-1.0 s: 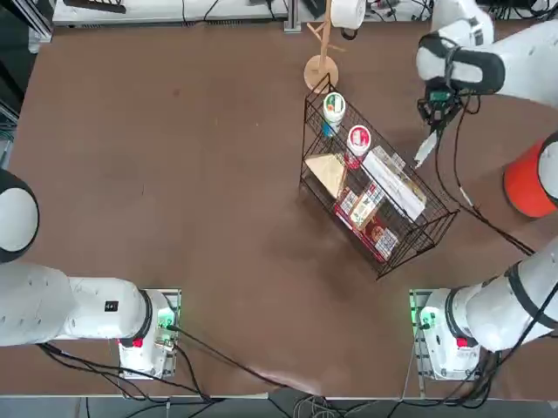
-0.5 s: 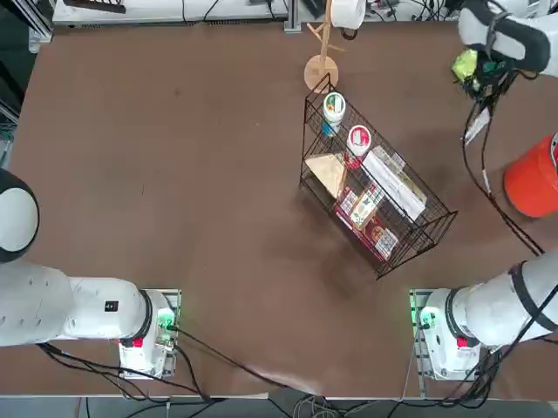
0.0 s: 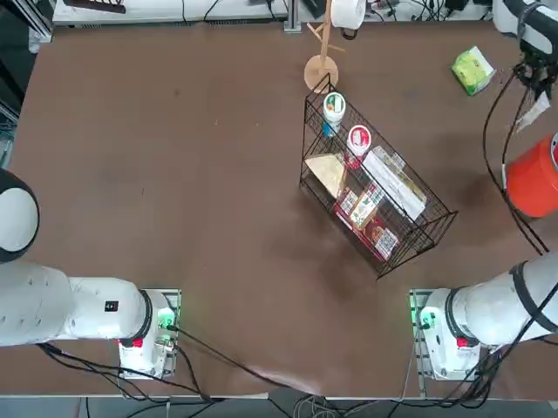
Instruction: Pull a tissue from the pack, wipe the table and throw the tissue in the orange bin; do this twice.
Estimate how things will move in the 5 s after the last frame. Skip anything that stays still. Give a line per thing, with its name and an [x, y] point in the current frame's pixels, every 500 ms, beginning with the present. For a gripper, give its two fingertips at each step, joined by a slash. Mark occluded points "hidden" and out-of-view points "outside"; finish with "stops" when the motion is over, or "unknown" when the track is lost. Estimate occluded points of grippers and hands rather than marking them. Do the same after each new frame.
right gripper: [539, 96]/[547, 96] outside outside outside outside outside outside outside [522, 66]/[553, 57] [512, 34]/[544, 28] [505, 34]/[538, 28]

